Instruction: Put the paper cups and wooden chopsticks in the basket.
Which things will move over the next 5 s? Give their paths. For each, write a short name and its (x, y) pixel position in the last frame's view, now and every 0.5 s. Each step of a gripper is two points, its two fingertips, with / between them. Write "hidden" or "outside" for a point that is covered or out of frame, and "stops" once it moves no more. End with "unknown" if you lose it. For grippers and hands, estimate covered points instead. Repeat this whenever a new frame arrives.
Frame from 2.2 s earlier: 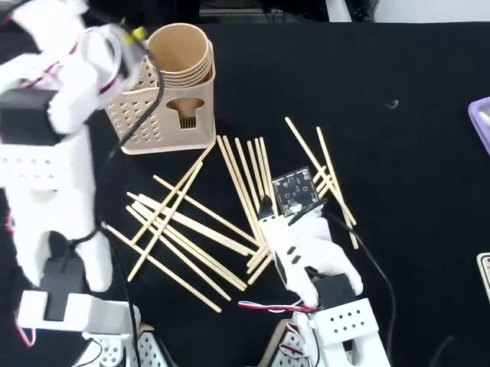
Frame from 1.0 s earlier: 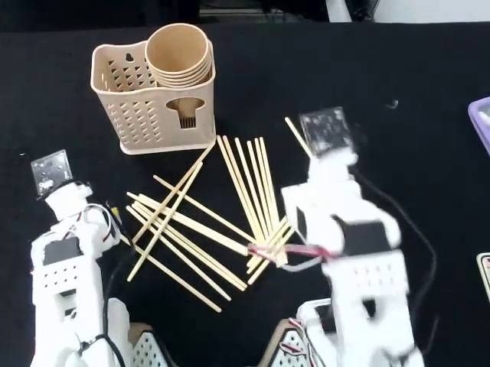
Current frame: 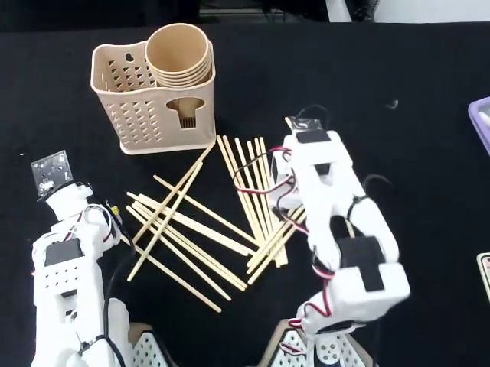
wooden chopstick: (286, 216) (283, 218) (279, 220) (283, 217) (284, 209) (283, 206) (280, 203) (283, 197) (288, 193) hidden (291, 191)
wooden chopstick: (289, 223) (286, 216) (283, 208) (279, 200) (282, 189) (283, 191) (284, 192) (288, 184) (296, 157) (187, 96) (124, 50)
wooden chopstick: (291, 232) (286, 232) (281, 232) (288, 227) (289, 208) (288, 198) (290, 201) (294, 194) (302, 171) (191, 104) (127, 55)
right gripper: (281, 210)/(305, 213) (280, 209)/(297, 210) (279, 208)/(289, 208) (279, 200)/(289, 199) (281, 196)/(290, 193) (281, 197)/(293, 191) (281, 198)/(294, 191) (287, 188)/(296, 183) (296, 166)/(305, 161) (183, 104)/(195, 97) (105, 34)/(117, 25)

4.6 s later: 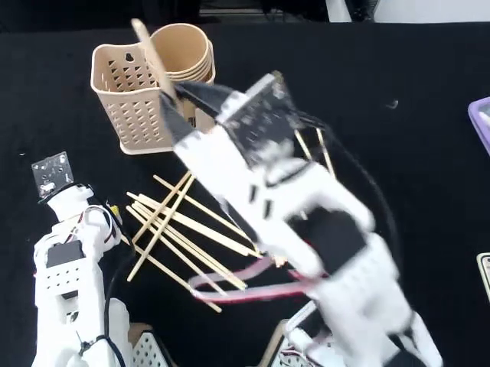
wooden chopstick: (165, 84) (113, 41) (114, 59) (115, 76) stops
wooden chopstick: (169, 90) (116, 46) (118, 60) (119, 75) (125, 74) stops
wooden chopstick: (316, 170) (316, 170) (316, 170) (316, 170) (316, 170) (316, 170) (316, 170) (322, 168) (336, 163) (332, 171) (332, 171)
right gripper: (161, 92)/(173, 84) (91, 19)/(103, 11) (93, 32)/(107, 25) (95, 46)/(111, 39) (127, 55)/(145, 48) (267, 144)/(284, 134) (315, 182)/(332, 173) (326, 180)/(344, 171) (339, 173)/(354, 166) (335, 179)/(348, 173) (334, 179)/(347, 174)

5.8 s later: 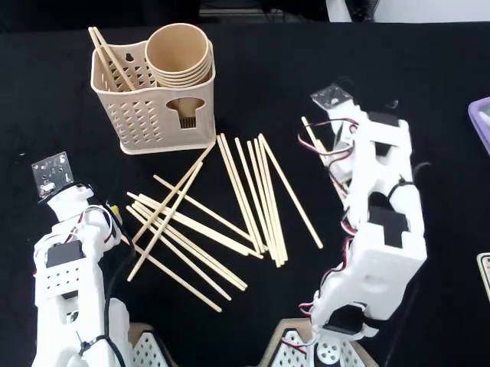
wooden chopstick: (332, 173) (332, 173) (338, 170) (355, 169) (379, 174) (412, 181) (448, 182) hidden hidden hidden hidden
wooden chopstick: (340, 183) (340, 182) (347, 179) (399, 183) (470, 191) (469, 190) (469, 190) hidden hidden hidden hidden
right gripper: (334, 180)/(345, 175) (333, 178)/(343, 173) (338, 174)/(348, 169) (352, 166)/(362, 161) (374, 165)/(385, 161) (408, 179)/(427, 180) (445, 182)/(469, 186) (448, 184)/(469, 188) (451, 186)/(469, 190) (438, 181)/(452, 185) (414, 172)/(426, 174)

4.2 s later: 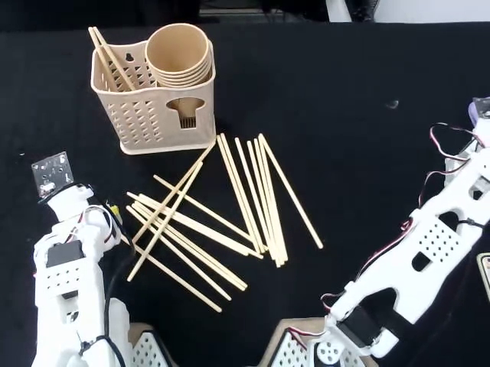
wooden chopstick: hidden hidden (404, 177) (390, 172) (356, 180) hidden hidden (300, 193) stops
right gripper: (452, 187)/(469, 191) (428, 178)/(442, 180) (405, 168)/(415, 170) (385, 163)/(394, 163) (348, 164)/(357, 163) (318, 171)/(327, 168) (310, 161)/(322, 157) (306, 147)/(323, 140) (353, 152)/(373, 147) (396, 164)/(416, 162) (414, 174)/(434, 173)

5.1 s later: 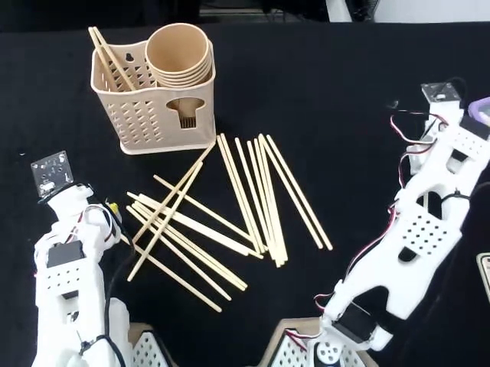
wooden chopstick: (428, 179) (437, 153) (415, 126) (253, 83) (172, 58) (123, 49) (121, 61) (120, 74) (119, 82) stops
right gripper: (417, 176)/(437, 175) (433, 150)/(443, 149) (410, 122)/(420, 122) (251, 92)/(263, 87) (163, 56)/(175, 50) (109, 36)/(122, 29) (107, 42)/(122, 34) (105, 47)/(122, 39) (150, 78)/(170, 70) (267, 148)/(289, 142) (278, 171)/(299, 164)

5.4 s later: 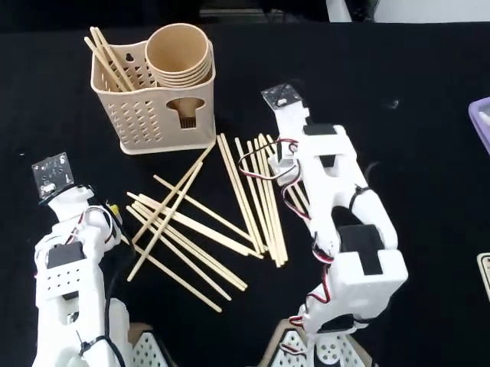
wooden chopstick: (291, 191) (292, 191) (292, 190) (293, 191) (309, 154) (241, 87) (186, 54) (141, 44) (113, 43) (112, 54) (112, 66)
wooden chopstick: (300, 193) (300, 193) (300, 193) (298, 192) (313, 157) (248, 88) (194, 55) (146, 46) (118, 44) (117, 56) (117, 67)
right gripper: (287, 189)/(308, 182) (288, 191)/(306, 183) (289, 193)/(303, 186) (290, 192)/(302, 187) (305, 156)/(318, 154) (237, 101)/(253, 94) (180, 63)/(196, 56) (130, 38)/(145, 31) (114, 44)/(128, 38) (149, 100)/(165, 91) (184, 156)/(201, 145)

